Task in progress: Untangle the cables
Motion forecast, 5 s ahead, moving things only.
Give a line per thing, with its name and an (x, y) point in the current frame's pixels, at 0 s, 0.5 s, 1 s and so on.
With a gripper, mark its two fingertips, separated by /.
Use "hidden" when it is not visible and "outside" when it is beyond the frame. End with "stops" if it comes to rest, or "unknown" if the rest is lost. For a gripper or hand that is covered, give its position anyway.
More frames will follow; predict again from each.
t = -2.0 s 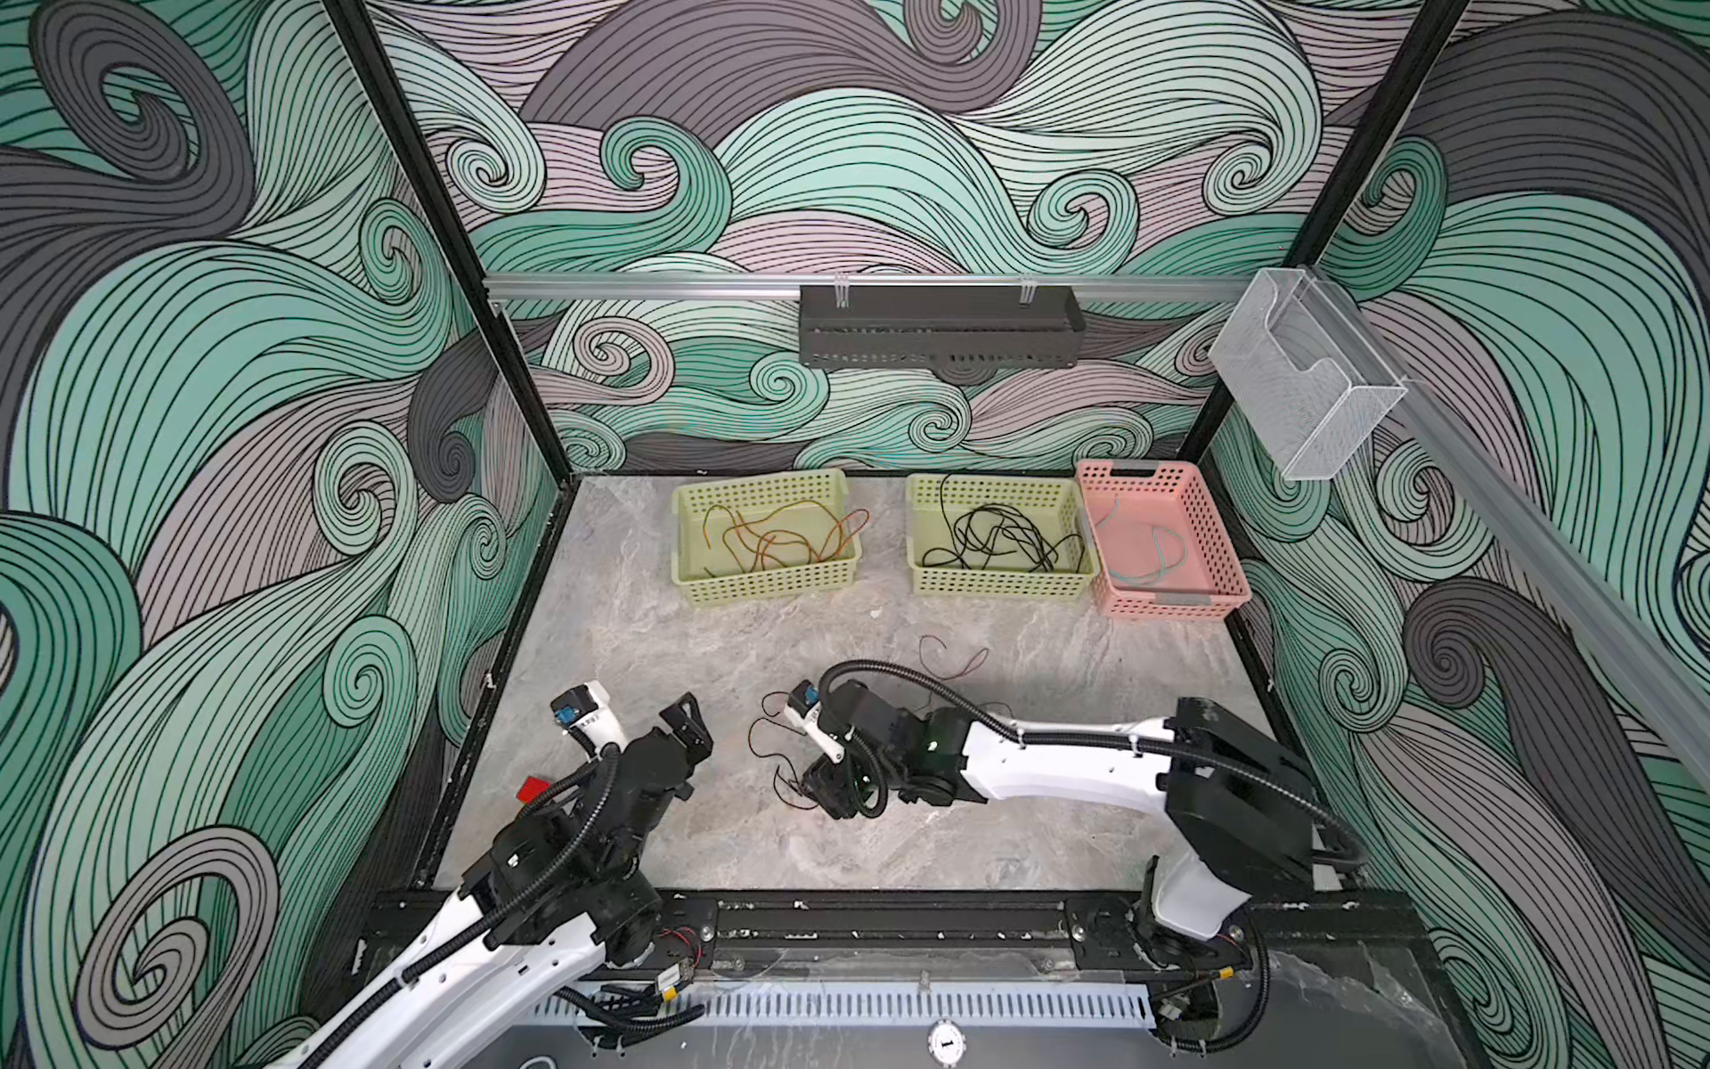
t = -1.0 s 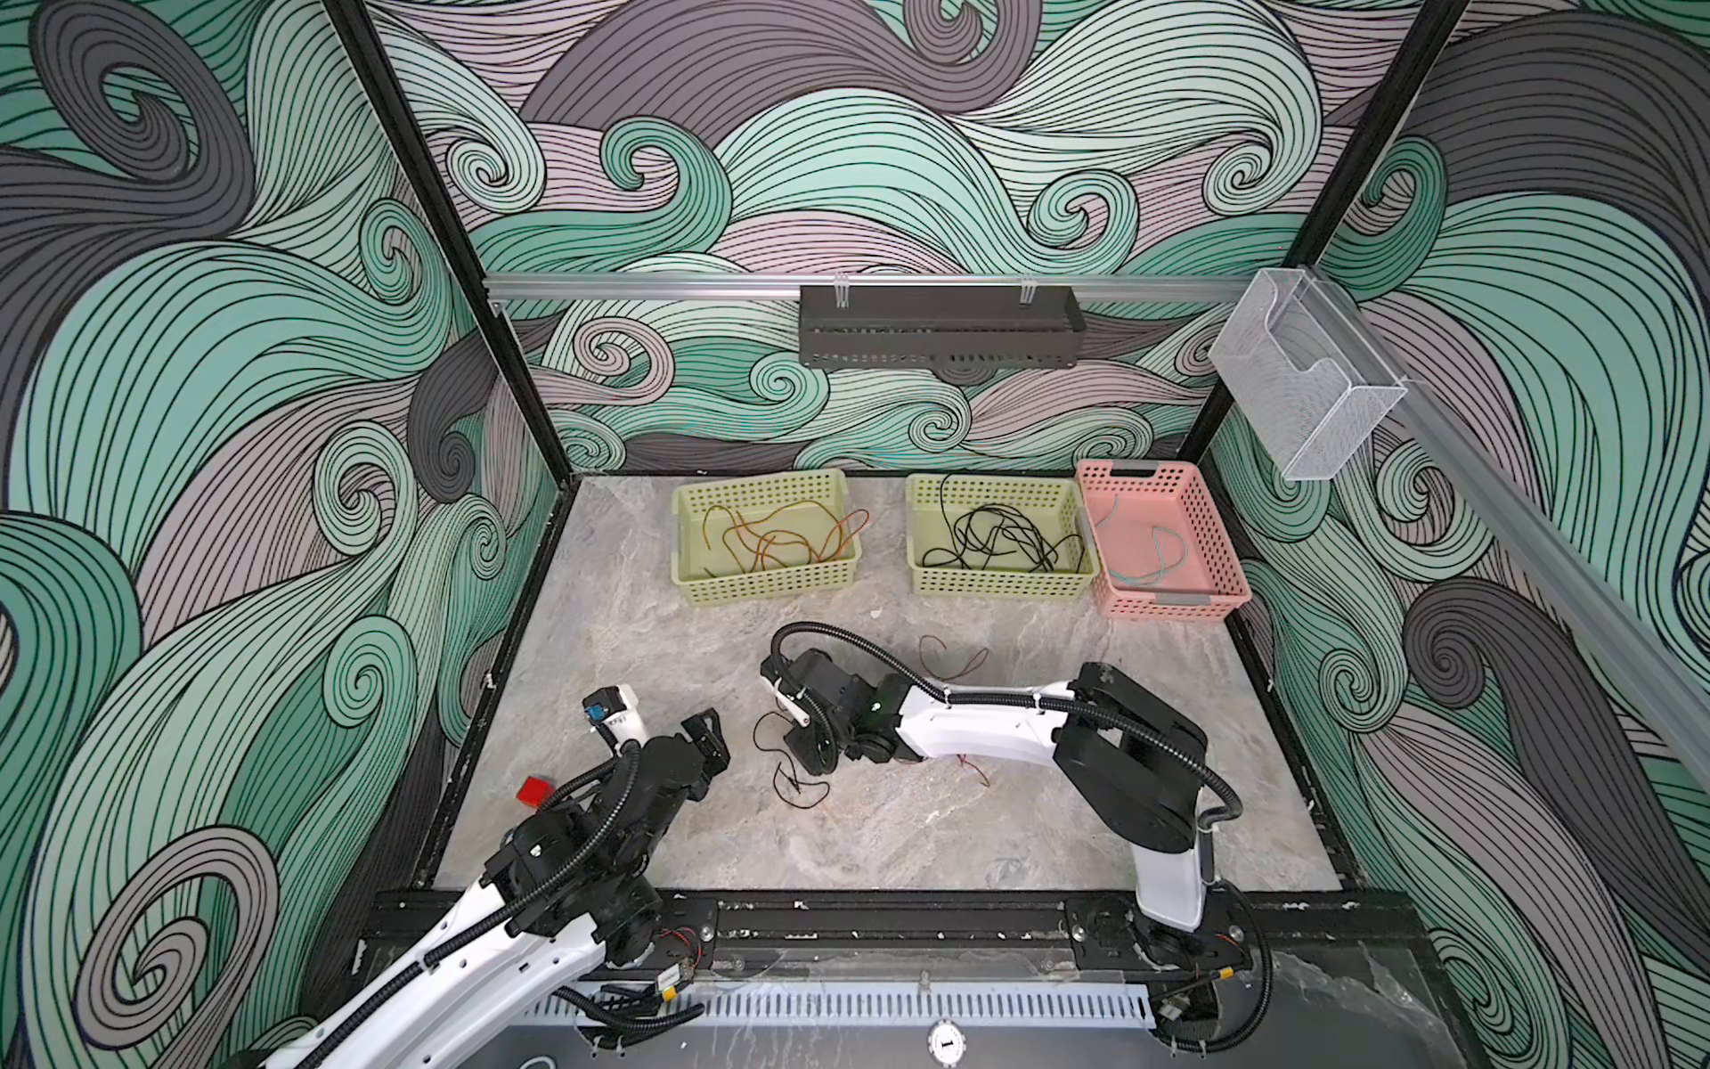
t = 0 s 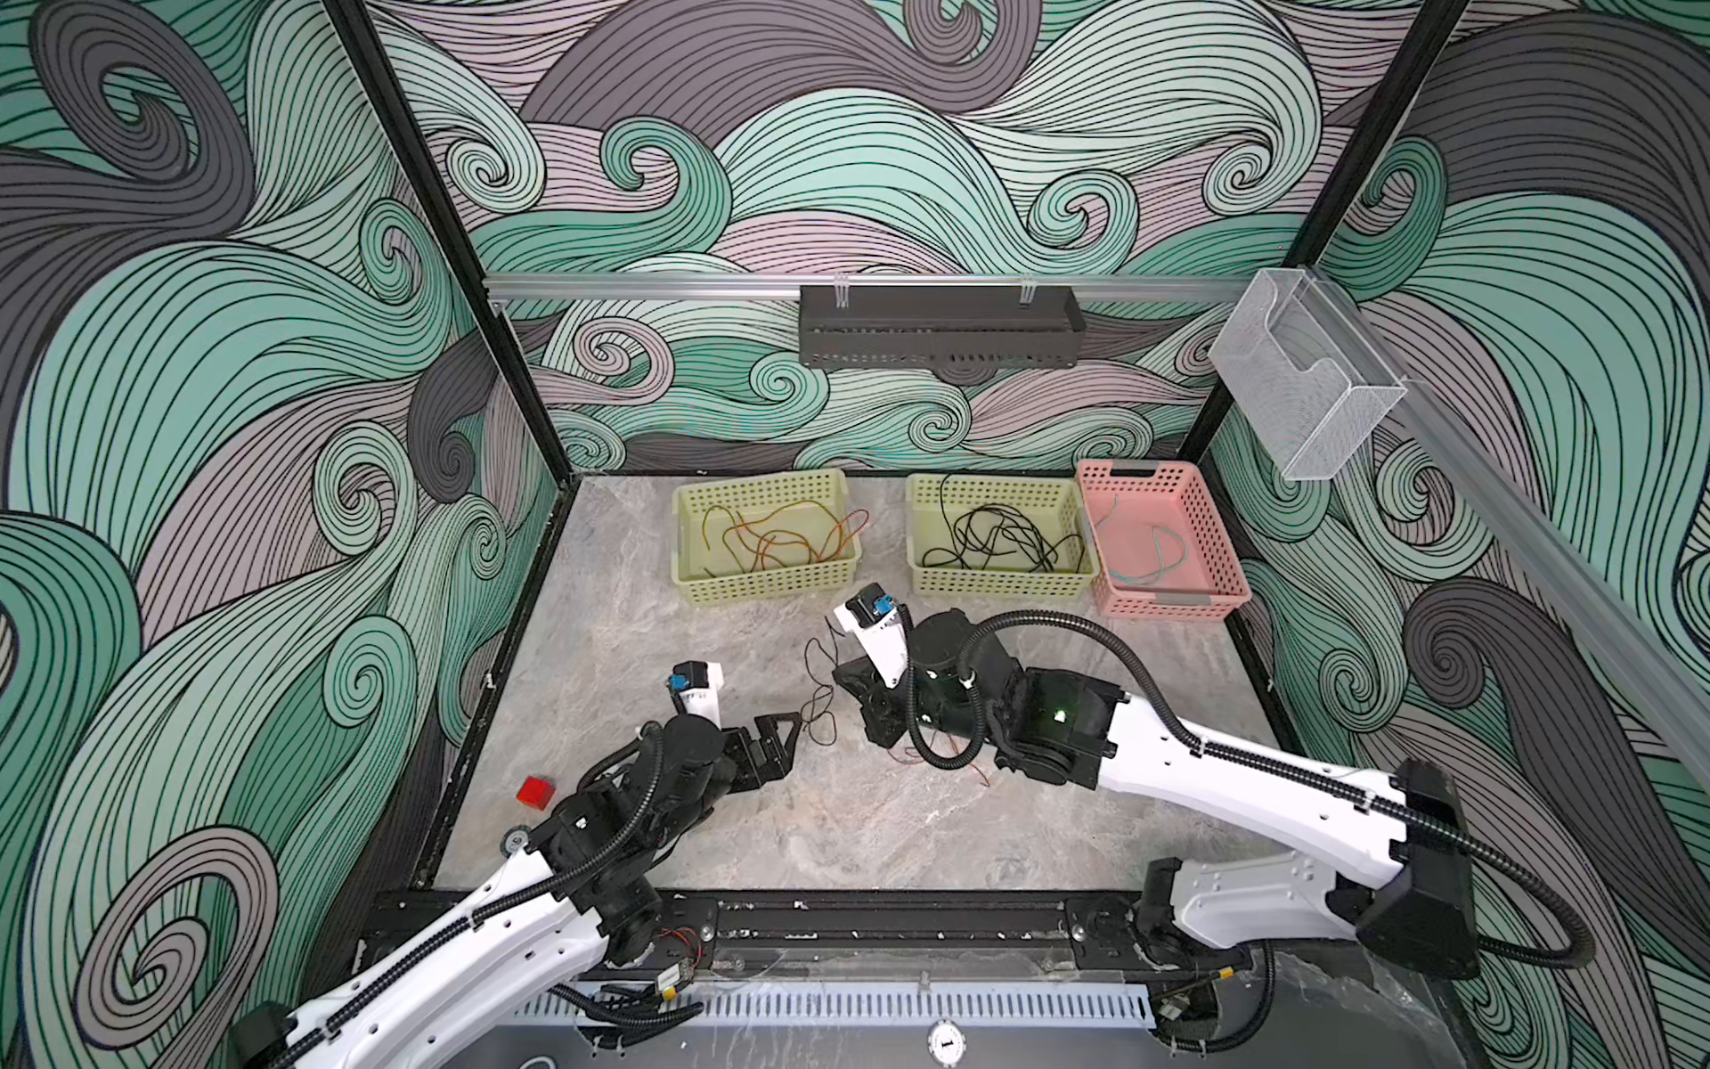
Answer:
thin black cable: (820, 690) (820, 681) (826, 676) (902, 629) (943, 611) (940, 616) (975, 559) (995, 532) stops
left gripper: (796, 716)/(783, 738) (812, 719)/(807, 732) (789, 713)/(784, 725) (782, 712)/(775, 726) (806, 702)/(795, 722) (837, 690)/(823, 711) (838, 705)/(823, 709) (838, 715)/(822, 711) (838, 721)/(822, 717) (851, 736)/(837, 719) (881, 733)/(870, 712)
right gripper: (834, 671)/(842, 663) (842, 671)/(847, 663) (891, 636)/(899, 628) (934, 615)/(942, 607) (942, 616)/(950, 608) (939, 609)/(946, 601) (972, 529)/(976, 518) (990, 480)/(994, 465) (977, 533)/(986, 515) (977, 680)/(990, 663) (971, 708)/(983, 693)

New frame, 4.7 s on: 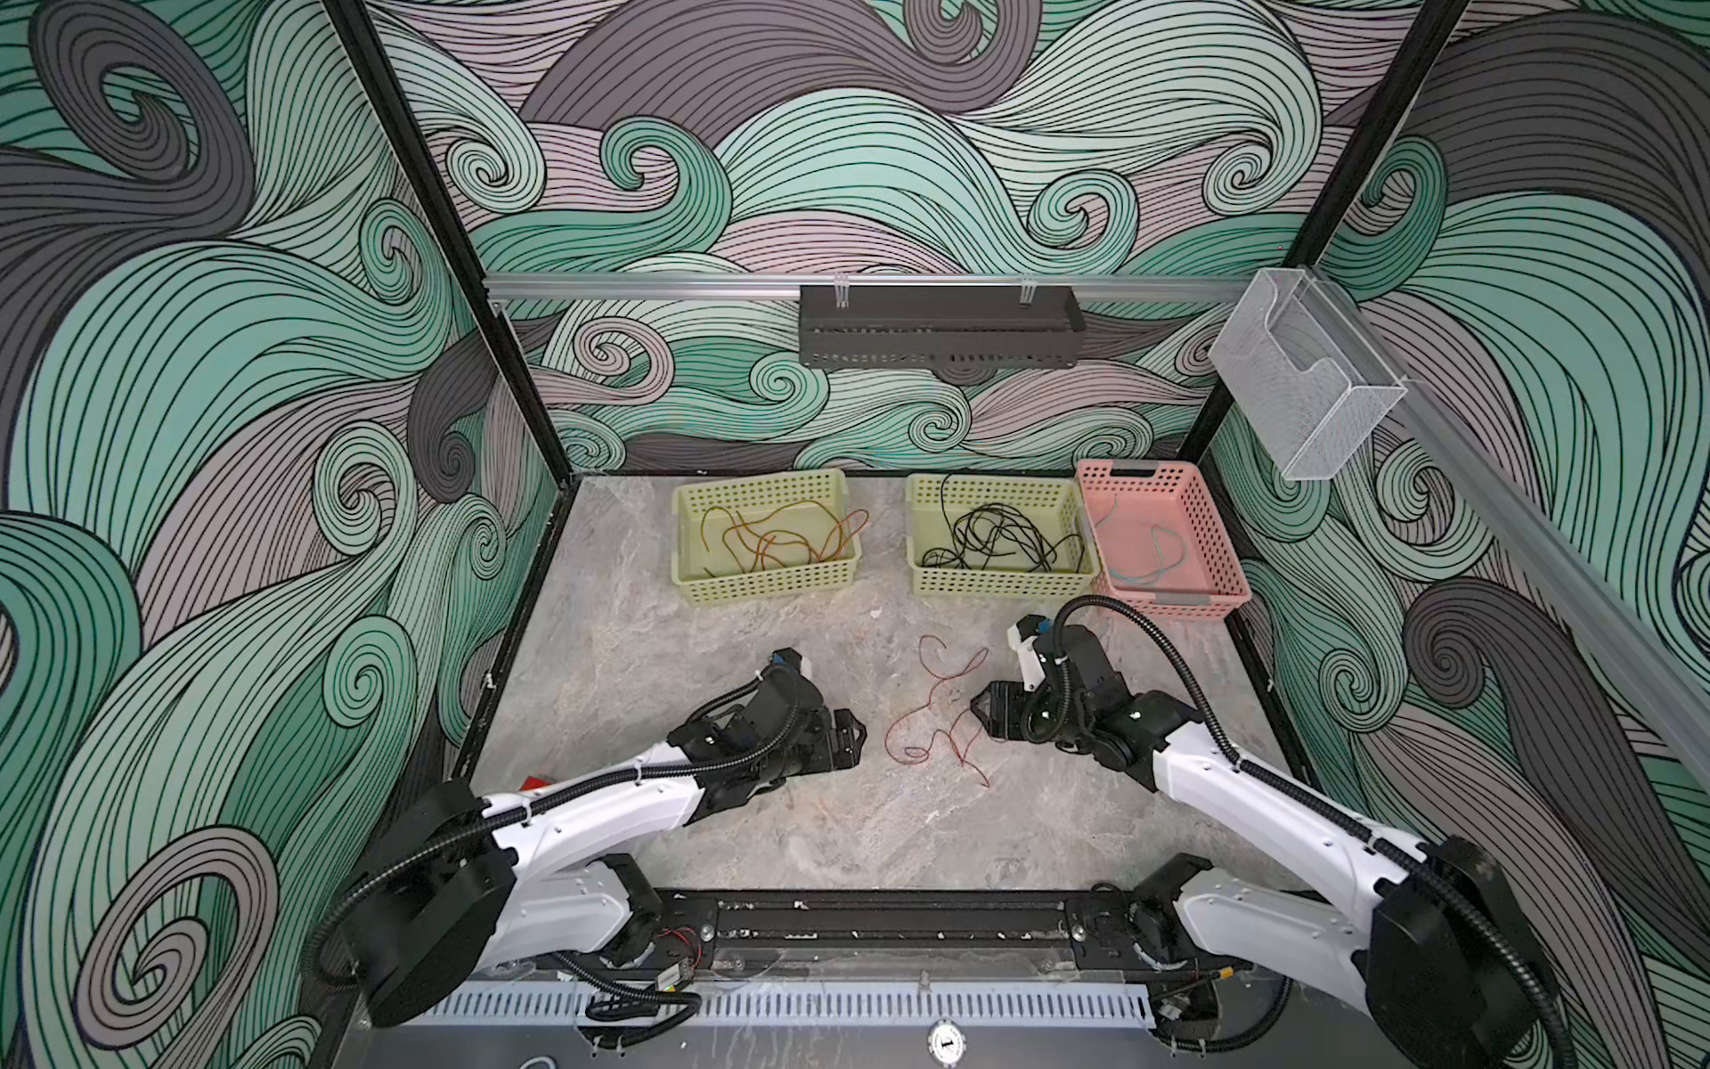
thin red cable: (949, 714) (949, 712) (951, 712) (949, 694) (929, 654) (894, 622) (873, 619) (885, 664) (810, 714) (761, 662) (750, 599)
left gripper: (866, 730)/(850, 714) (891, 735)/(883, 710) (901, 734)/(900, 706) (884, 722)/(883, 700) (873, 711)/(863, 699) (884, 704)/(865, 703) (866, 690)/(848, 696) (801, 678)/(791, 686) (745, 639)/(738, 647) (745, 492)/(738, 498) (745, 406)/(737, 411)
right gripper: (970, 708)/(983, 692) (972, 708)/(983, 694) (976, 704)/(985, 693) (974, 667)/(982, 659) (945, 605)/(953, 597) (904, 573)/(912, 565) (924, 558)/(933, 550) (1025, 556)/(1033, 548) (983, 625)/(1010, 620) (979, 639)/(1010, 631) (984, 647)/(1015, 640)

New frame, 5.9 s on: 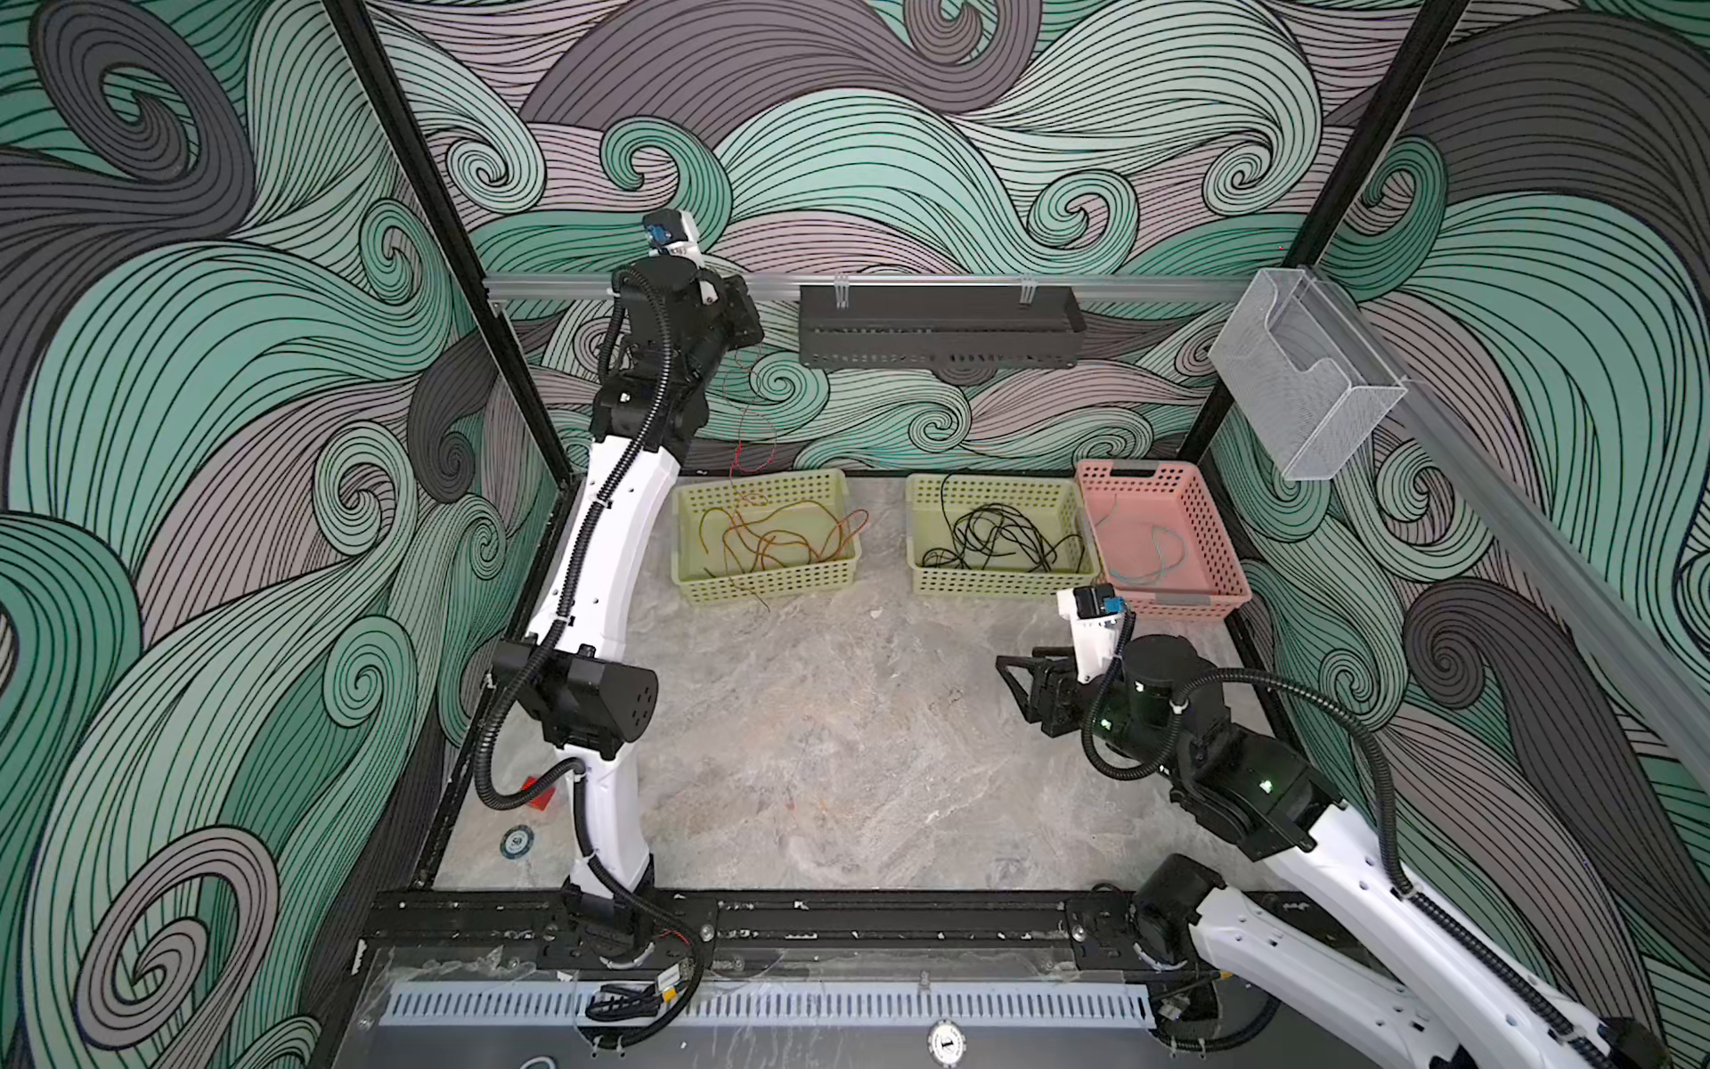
thin red cable: (748, 481) (729, 459) (719, 451) (745, 503) (767, 545) stops
left gripper: (743, 278)/(735, 283) (710, 236)/(701, 242) (692, 233)/(681, 236) (730, 381)/(718, 375) (769, 478)/(756, 460) (761, 529)/(748, 502) (729, 641)/(695, 649) (726, 645)/(703, 656) (713, 635)/(700, 646) (697, 617)/(687, 625) (697, 617)/(687, 625)
right gripper: (997, 660)/(1026, 655) (997, 659)/(1026, 655) (996, 657)/(1025, 654) (990, 657)/(1021, 653) (986, 657)/(1018, 652) (994, 660)/(1026, 655) (1023, 628)/(1095, 609) (998, 645)/(1054, 646) (979, 656)/(1024, 669) (951, 645)/(993, 655) (948, 625)/(980, 631)

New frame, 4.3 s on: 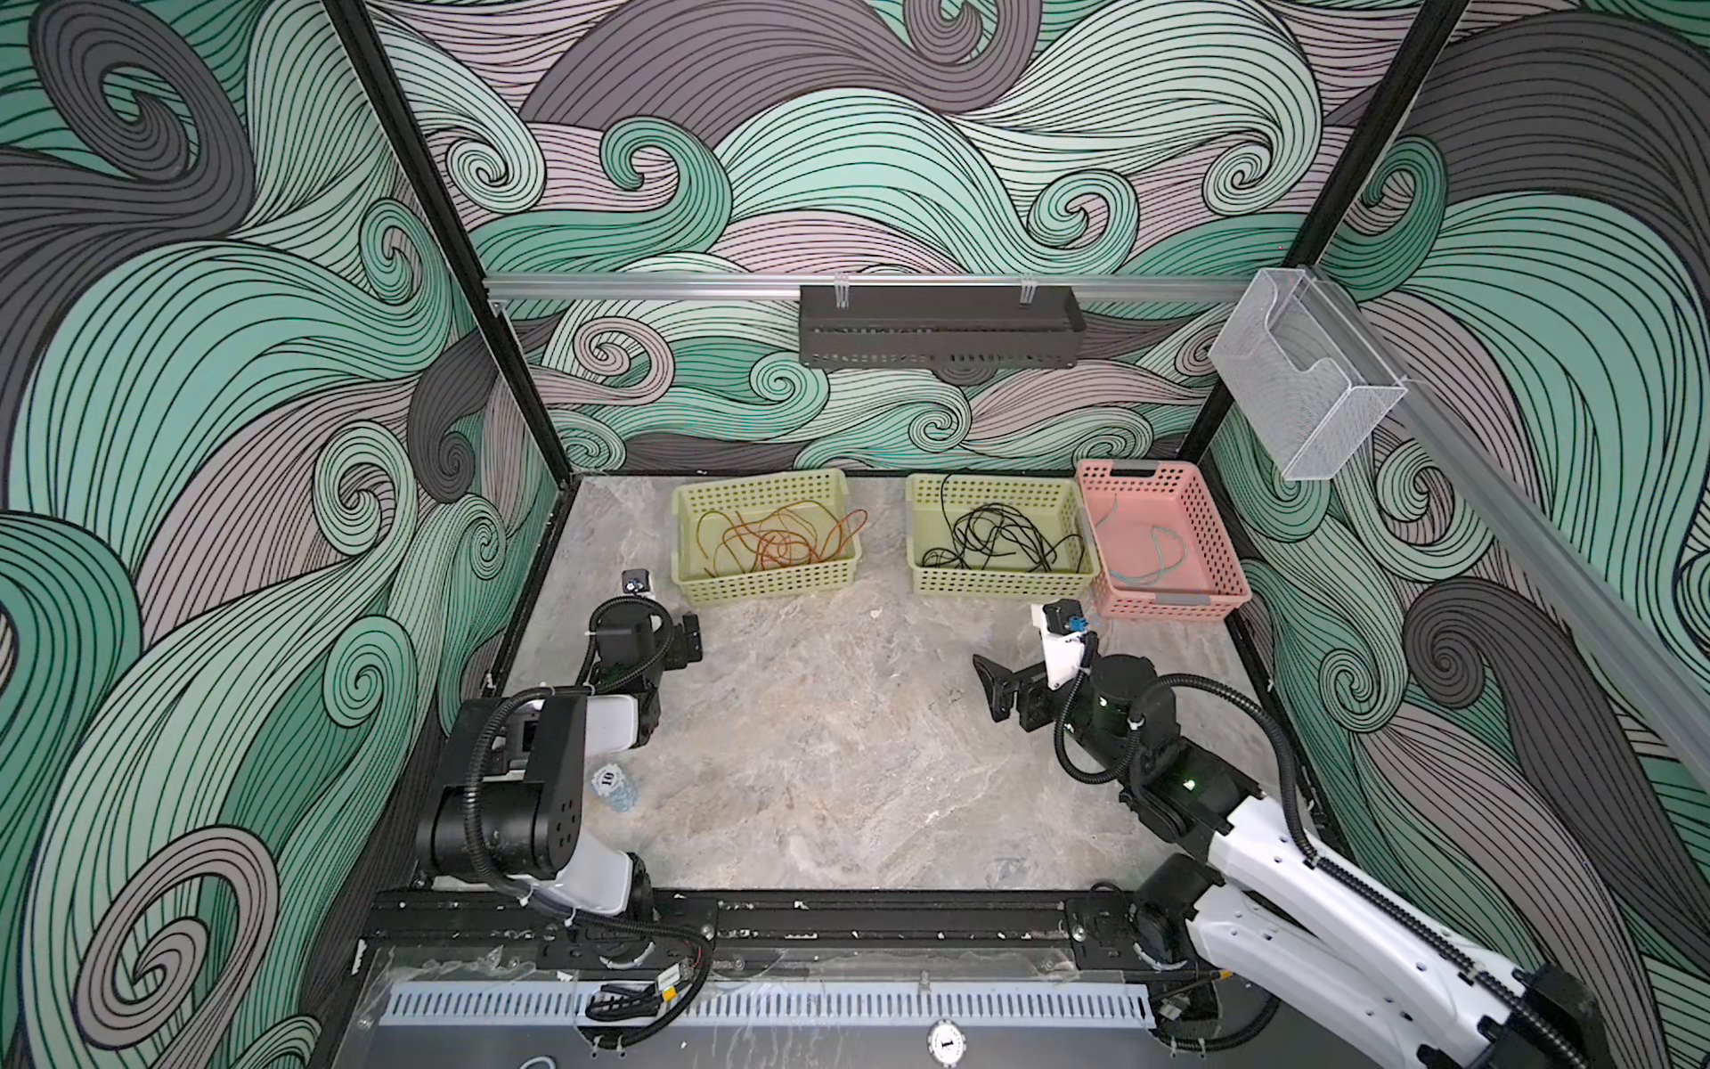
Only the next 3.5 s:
right gripper: (972, 657)/(1018, 671) (919, 625)/(957, 631) (992, 624)/(1016, 632) (1051, 621)/(1065, 631) stops

